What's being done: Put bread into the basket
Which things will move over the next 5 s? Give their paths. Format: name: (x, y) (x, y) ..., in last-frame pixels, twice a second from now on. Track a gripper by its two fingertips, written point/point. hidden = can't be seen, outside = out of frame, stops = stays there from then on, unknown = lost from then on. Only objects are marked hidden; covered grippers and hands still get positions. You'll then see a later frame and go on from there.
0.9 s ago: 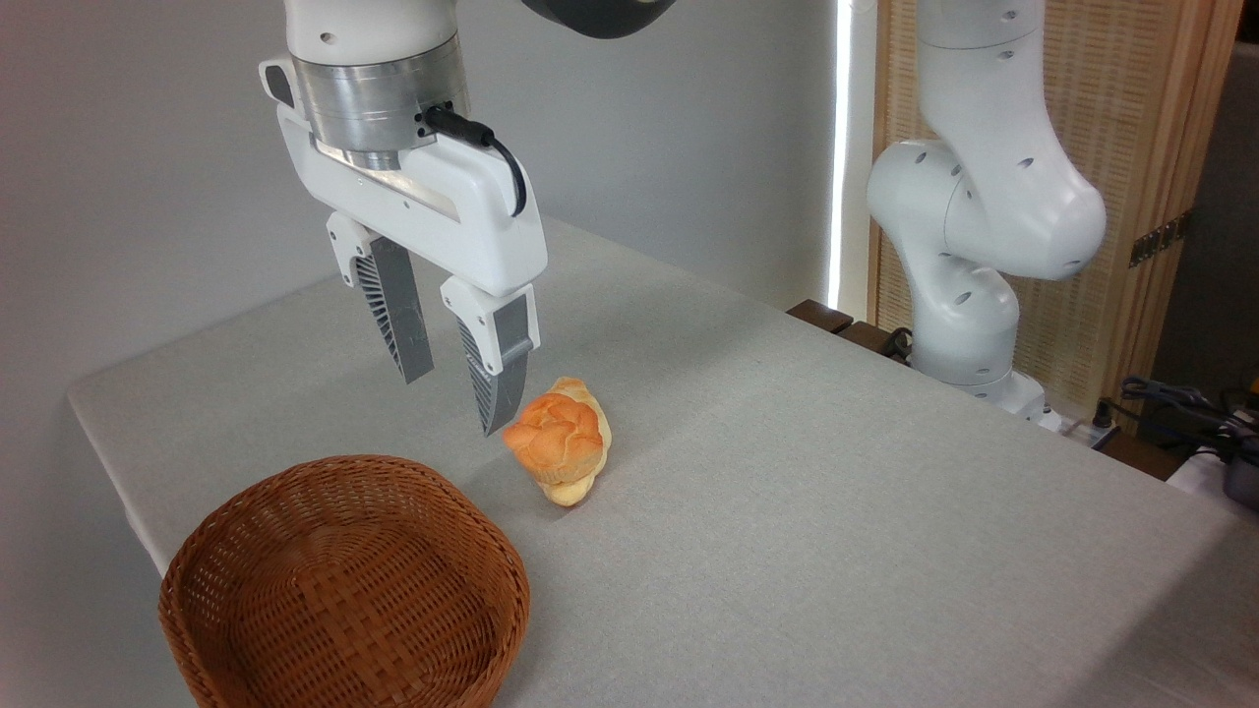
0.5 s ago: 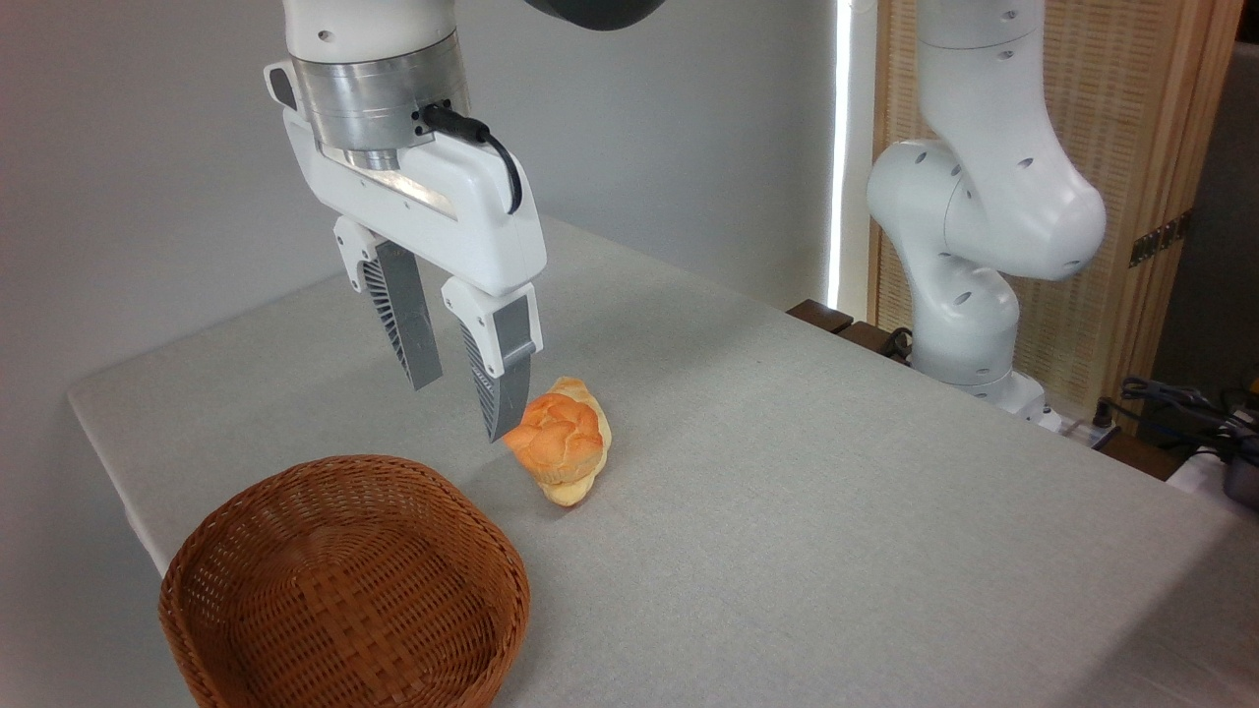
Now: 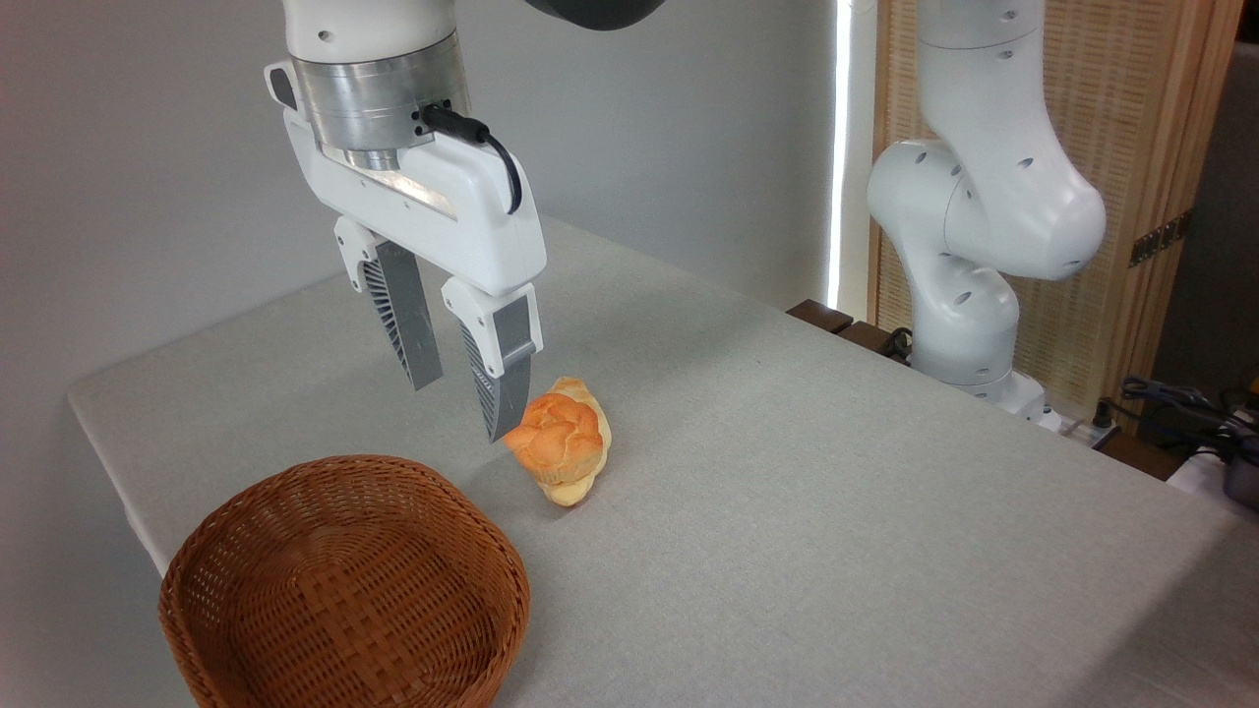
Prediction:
white gripper with gray fingers: (429, 384)/(504, 435) (429, 382)/(504, 435) (433, 378)/(504, 429) (478, 370)/(549, 417) (519, 356)/(572, 405) (523, 379)/(571, 428) (523, 393)/(567, 442) (536, 408)/(578, 459) (539, 411)/(580, 464) (541, 414)/(582, 467) (544, 423)/(576, 462)

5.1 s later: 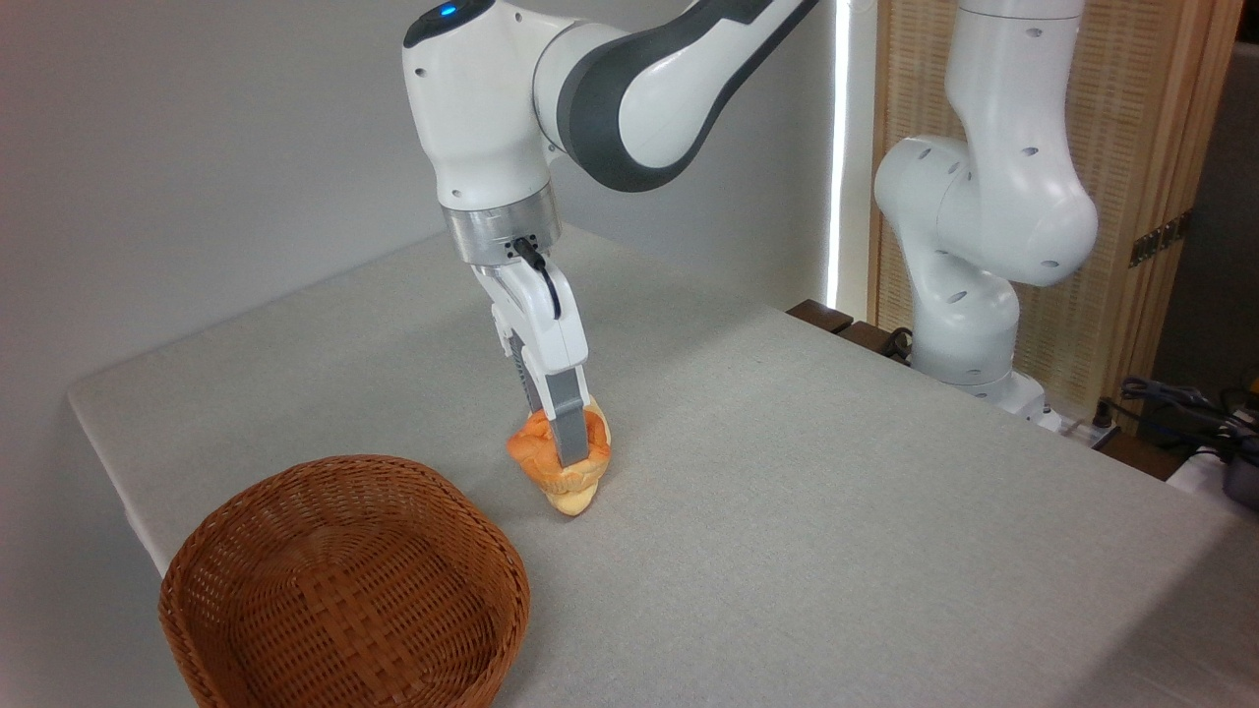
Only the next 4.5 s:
round orange bread roll: (561, 448) (535, 439) (458, 455) (404, 483) (364, 509) (345, 520) (346, 535) (348, 557) stops
white gripper with gray fingers: (545, 425)/(574, 460) (521, 415)/(551, 452) (446, 428)/(477, 470) (390, 453)/(425, 498) (348, 477)/(386, 522) (329, 488)/(367, 535) (323, 489)/(367, 539) (326, 471)/(379, 523) (381, 416)/(437, 465) (449, 376)/(506, 421)

